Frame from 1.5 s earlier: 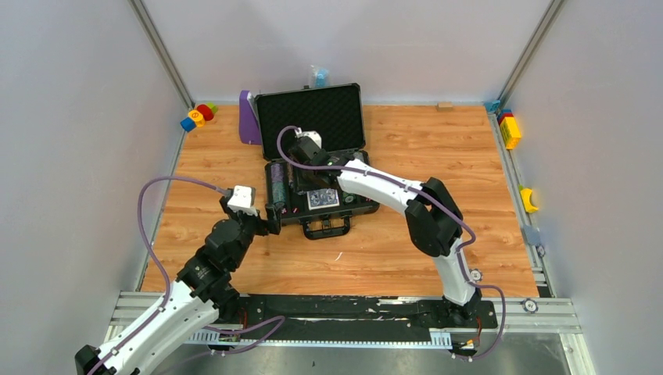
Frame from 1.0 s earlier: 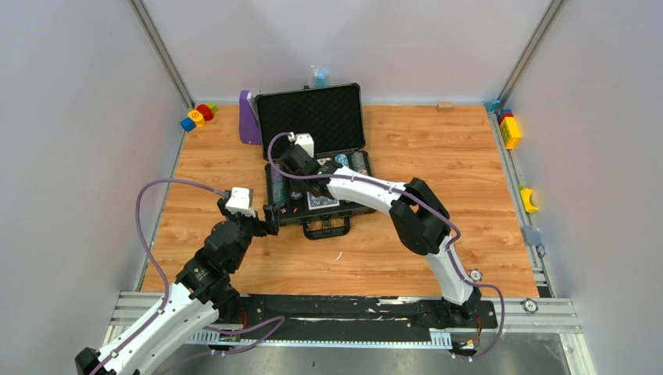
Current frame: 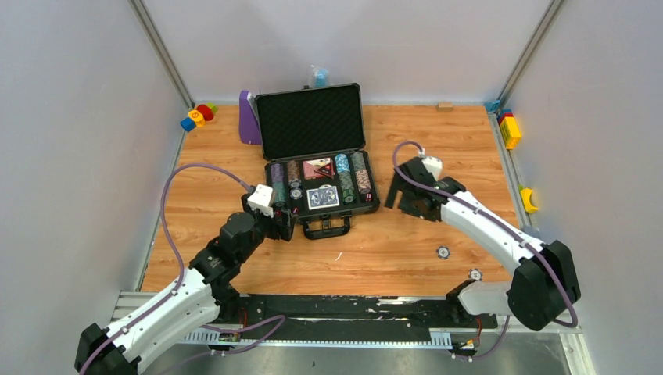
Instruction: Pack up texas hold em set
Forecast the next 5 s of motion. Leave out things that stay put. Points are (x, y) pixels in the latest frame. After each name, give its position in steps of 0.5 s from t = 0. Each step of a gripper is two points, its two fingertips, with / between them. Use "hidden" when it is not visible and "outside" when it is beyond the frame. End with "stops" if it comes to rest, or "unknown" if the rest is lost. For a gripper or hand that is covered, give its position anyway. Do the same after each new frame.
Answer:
grey and white poker chip: (442, 252) (442, 251) (442, 250) (442, 248) (442, 246) (441, 245) (438, 243) (436, 243) (429, 243) (413, 245) (396, 247)
robot's left gripper: (272, 206)/(297, 215) (276, 206)/(301, 216) (275, 205)/(301, 216) (275, 205)/(301, 216) (275, 205)/(301, 216) (275, 205)/(300, 216) (275, 205)/(300, 216) (275, 205)/(301, 216) (279, 205)/(303, 216) (287, 205)/(310, 218) (292, 209)/(314, 222)
robot's right gripper: (390, 205)/(418, 213) (429, 234)/(451, 252) (430, 241)/(442, 254) (429, 235)/(444, 252) (438, 239)/(450, 253) (437, 239)/(446, 249) (436, 239)/(443, 247) (435, 238)/(442, 246) (425, 239)/(433, 246) (401, 245)/(409, 252) (389, 247)/(398, 253)

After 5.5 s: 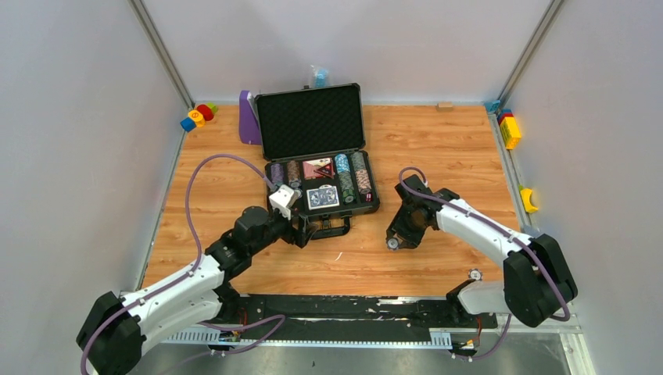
grey and white poker chip: (393, 243) (372, 219) (312, 194) (300, 191) stops
robot's left gripper: (297, 212)/(318, 226) (286, 202)/(310, 212) (258, 206)/(283, 207) (255, 210)/(279, 211) (255, 210)/(280, 211) (258, 210)/(283, 212) (269, 211)/(292, 216) (278, 215)/(300, 223) (289, 220)/(309, 229) (294, 218)/(313, 229) (294, 217)/(313, 228)
robot's right gripper: (389, 240)/(398, 245) (368, 215)/(378, 220) (309, 189)/(318, 191) (292, 183)/(301, 184) (290, 182)/(305, 183) (302, 177)/(310, 177) (388, 189)/(401, 195) (430, 216)/(452, 239) (472, 245)/(476, 274) (477, 252)/(478, 278) (477, 257)/(477, 279)

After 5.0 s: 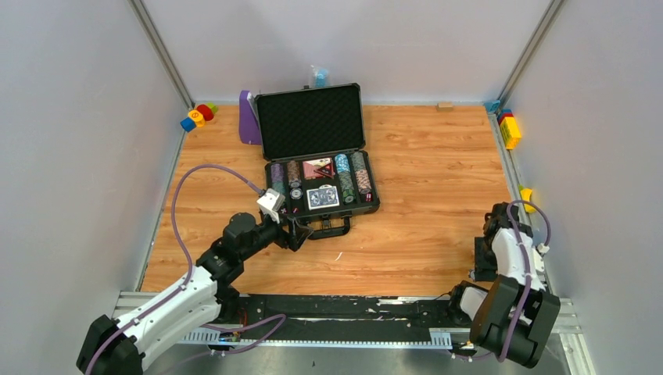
grey and white poker chip: (474, 274) (470, 265) (434, 243) (424, 237) (424, 237) (423, 236) (422, 234) (417, 229) (410, 231) (401, 232) (352, 214)
robot's left gripper: (294, 217)/(313, 228) (293, 217)/(312, 228) (292, 215)/(311, 227) (293, 216)/(312, 228) (293, 215)/(312, 228) (294, 216)/(313, 229) (294, 216)/(313, 230) (295, 216)/(313, 230) (297, 216)/(315, 230) (297, 215)/(315, 230) (279, 206)/(300, 215)
robot's right gripper: (477, 258)/(477, 280) (473, 262)/(474, 267) (430, 235)/(433, 240) (424, 221)/(439, 244) (419, 230)/(436, 250) (417, 230)/(431, 245) (418, 231)/(426, 239) (414, 226)/(422, 233) (406, 228)/(415, 233) (397, 229)/(407, 234) (347, 204)/(358, 206)

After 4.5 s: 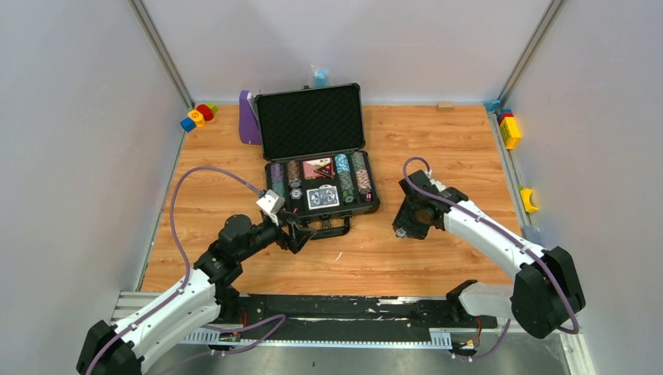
black poker case: (317, 161) (317, 161) (317, 161) (317, 161) (317, 161) (317, 161) (317, 161) (317, 161) (317, 162) (317, 172) (317, 182)
grey and white poker chip: (400, 232) (348, 213) (297, 193) stops
robot's left gripper: (297, 215)/(315, 230) (275, 205)/(297, 213) (238, 210)/(264, 206) (239, 212)/(265, 208) (243, 211)/(269, 208) (255, 210)/(282, 213) (255, 209)/(282, 212) (256, 209)/(283, 214) (257, 210)/(284, 214) (259, 210)/(286, 215) (264, 211)/(290, 219)
robot's right gripper: (396, 229)/(406, 234) (342, 201)/(352, 203) (297, 183)/(307, 183) (287, 186)/(301, 184) (294, 180)/(316, 178) (374, 138)/(393, 146) (384, 121)/(399, 131) (377, 113)/(382, 118) (361, 125)/(361, 125) (359, 130)/(359, 130) (354, 125)/(354, 125)

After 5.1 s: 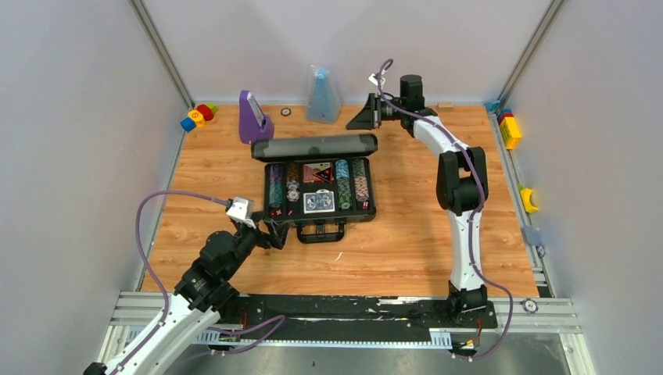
black poker case: (317, 184) (318, 187) (319, 190) (319, 192) (319, 192) (330, 188) (348, 187) (358, 190) stops
robot's left gripper: (265, 212)/(291, 219) (265, 203)/(290, 210) (269, 208)/(297, 209) (239, 200)/(266, 191) (259, 189)/(280, 179) (279, 169)/(296, 165) (314, 164)/(331, 164) (305, 166)/(328, 170) (276, 171)/(303, 174) (288, 216)/(310, 222) (308, 245)/(330, 252)
robot's right gripper: (348, 126)/(348, 126) (344, 146)/(344, 146) (345, 163)/(349, 162) (356, 139)/(379, 142) (352, 171)/(370, 179) (360, 192)/(377, 201) (381, 209)/(401, 218) (379, 221)/(400, 230) (378, 219)/(403, 228) (375, 179)/(400, 182) (356, 206)/(359, 205)

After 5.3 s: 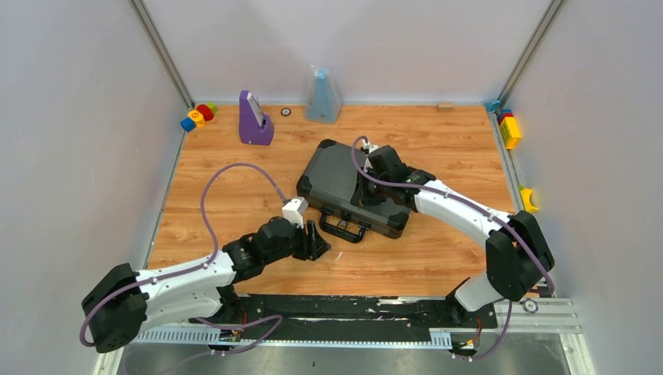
robot's left gripper: (319, 243)/(331, 246) (331, 245)/(331, 245) (339, 237)/(339, 237) (343, 219)/(343, 219) (341, 220)/(341, 220) (342, 216)/(342, 216) (341, 220)/(341, 220) (345, 220)/(345, 220) (349, 219)/(349, 219) (350, 217)/(350, 217) (357, 214)/(357, 214)
robot's right gripper: (352, 202)/(352, 202) (353, 202)/(353, 202) (356, 203)/(356, 203) (356, 203)/(356, 203) (349, 205)/(359, 203) (352, 202)/(360, 201) (353, 202)/(360, 201) (357, 201)/(363, 200) stops

